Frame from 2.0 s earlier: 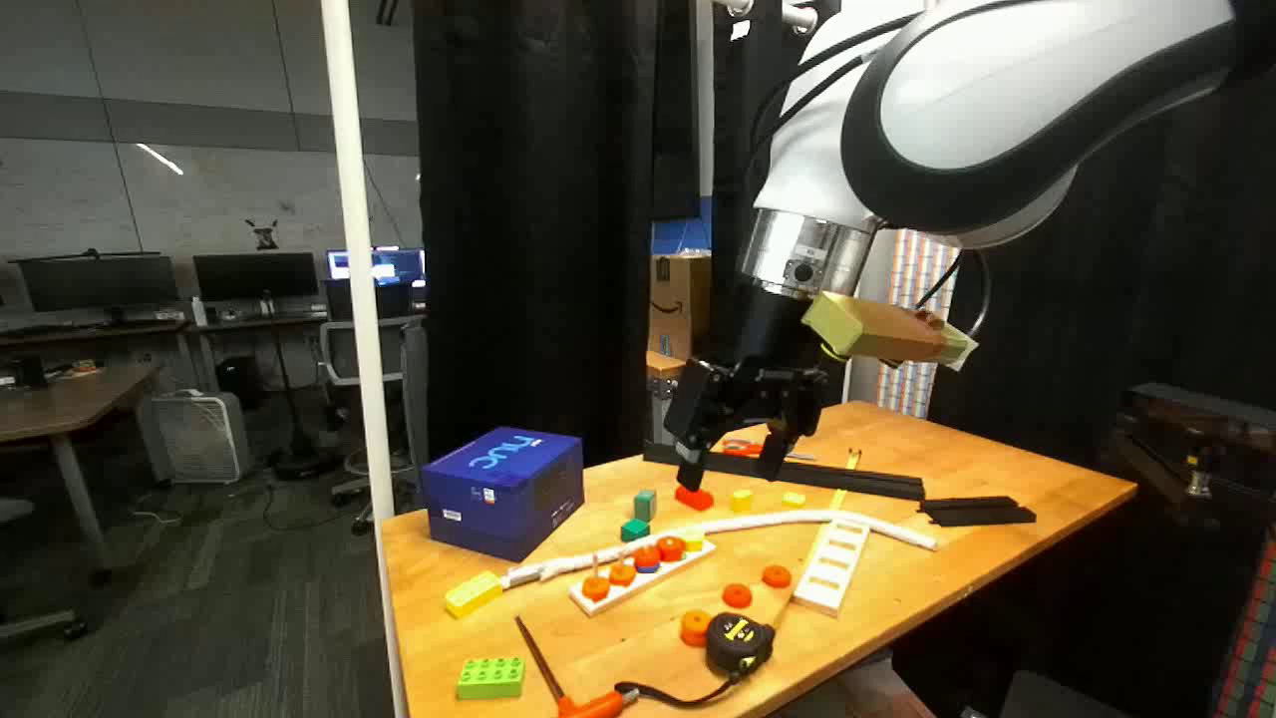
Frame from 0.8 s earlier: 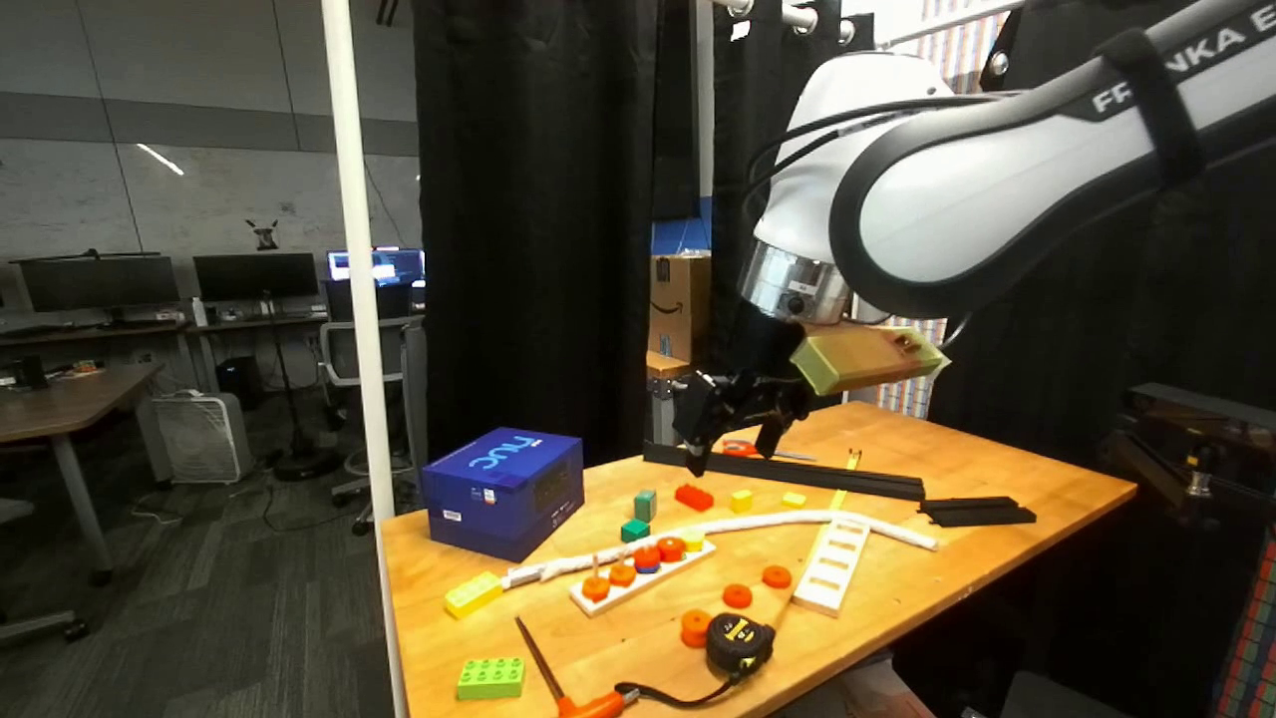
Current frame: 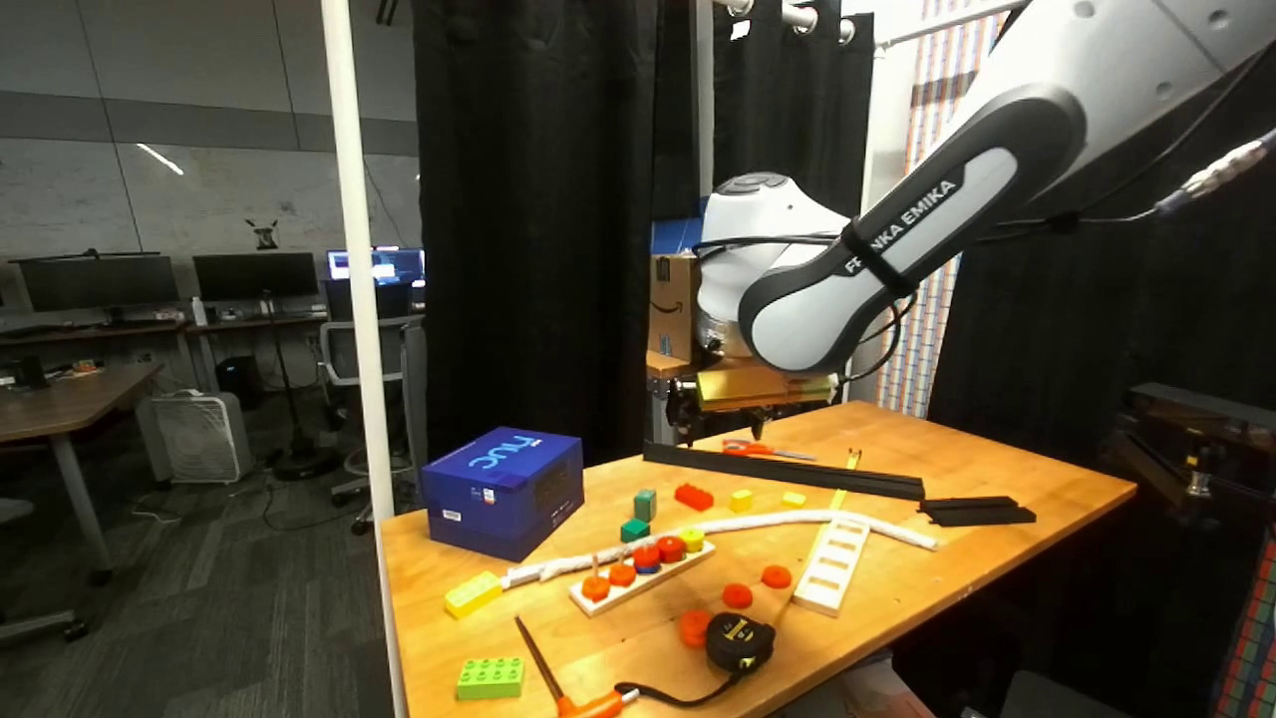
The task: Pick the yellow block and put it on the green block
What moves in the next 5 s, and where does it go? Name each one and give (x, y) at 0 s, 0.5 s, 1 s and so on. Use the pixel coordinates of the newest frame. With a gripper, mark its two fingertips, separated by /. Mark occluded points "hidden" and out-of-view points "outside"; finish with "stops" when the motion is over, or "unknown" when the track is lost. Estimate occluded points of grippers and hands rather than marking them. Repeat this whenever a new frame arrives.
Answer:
gripper: (752, 433)/(691, 441) (724, 445)/(670, 439) (728, 429)/(684, 412) (740, 443)/(704, 421) (744, 468)/(710, 444) (760, 485)/(727, 461) (764, 499)/(731, 476) (765, 502)/(733, 479) (761, 503)/(729, 481) (749, 502)/(734, 492) (740, 499)/(733, 494)

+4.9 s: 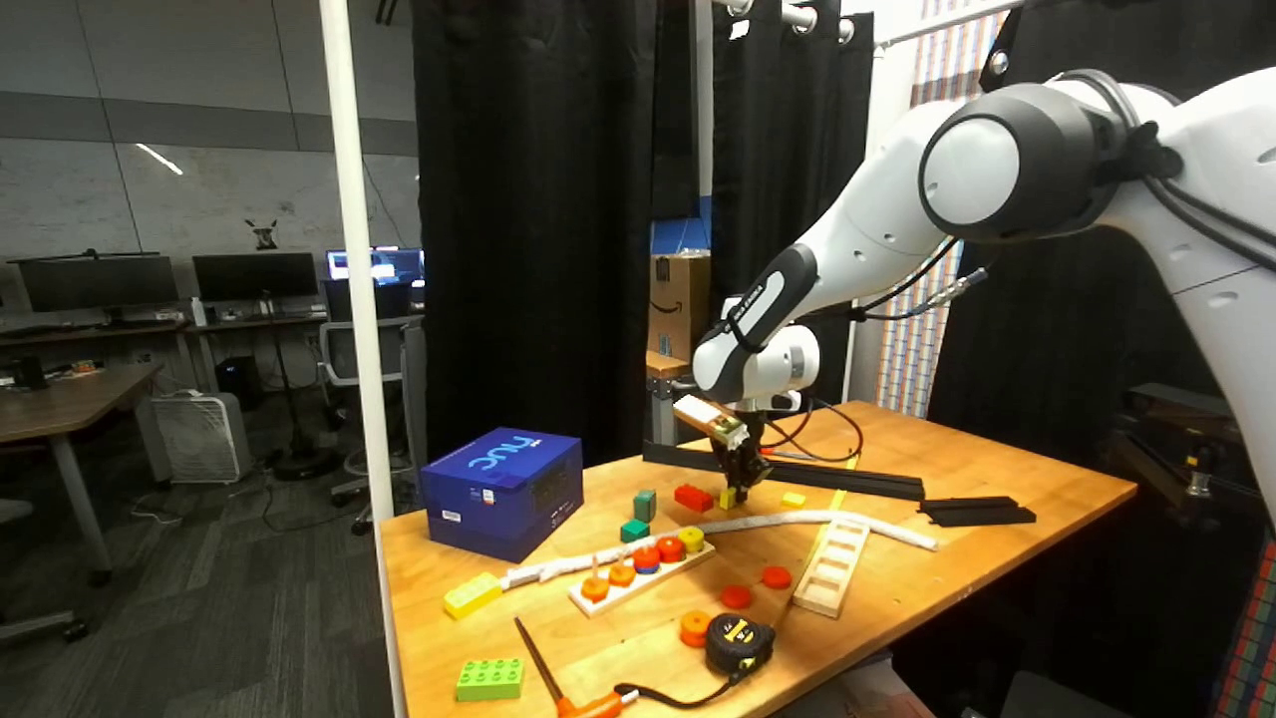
small yellow block: (732, 497) (708, 485) (680, 461) (665, 480) (656, 494) (650, 493) stops
gripper: (742, 499)/(735, 494) (718, 487)/(710, 482) (691, 462)/(683, 457) (675, 478)/(666, 474) (668, 492)/(658, 488) (661, 494)/(651, 490) (657, 483)/(647, 479) stops

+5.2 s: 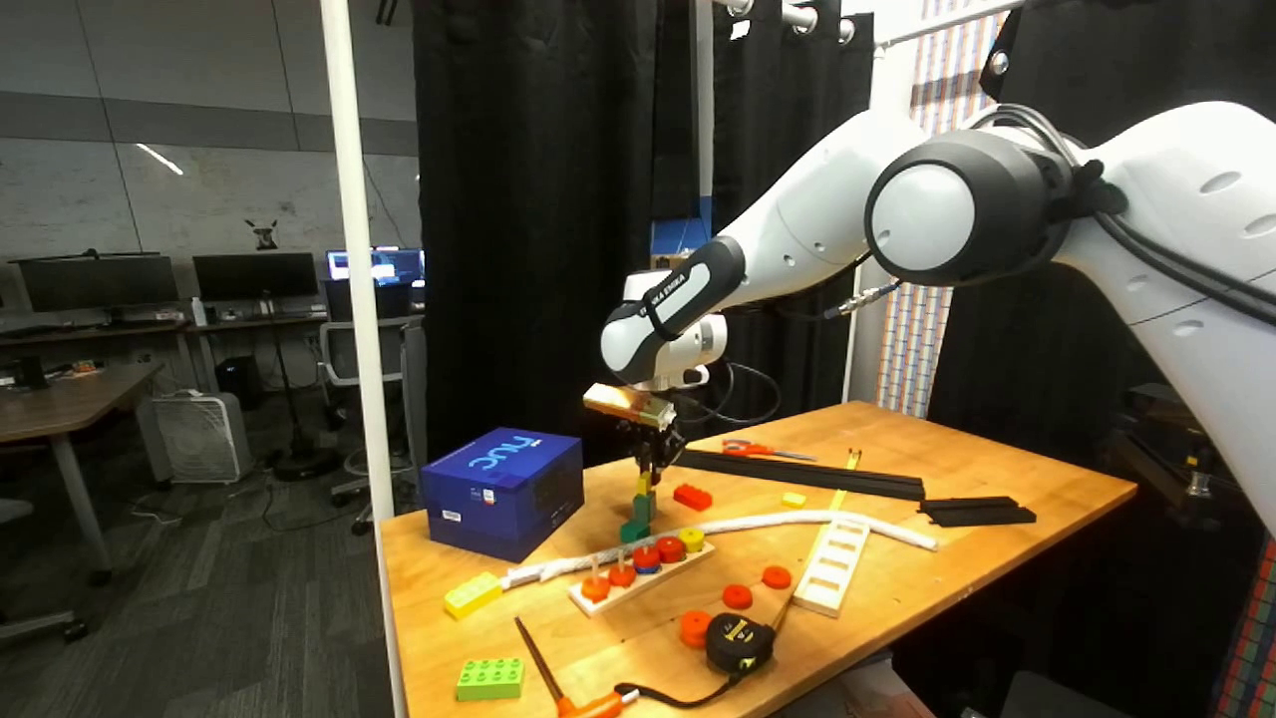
gripper: (657, 481)/(648, 478) (654, 482)/(645, 478) (654, 480)/(645, 477) (656, 483)/(647, 480) (655, 484)/(646, 481) (658, 487)/(644, 482) (674, 489)/(635, 478) (669, 455)/(622, 444) (723, 413)/(667, 411) (804, 438)/(738, 450) (848, 467)/(781, 480)

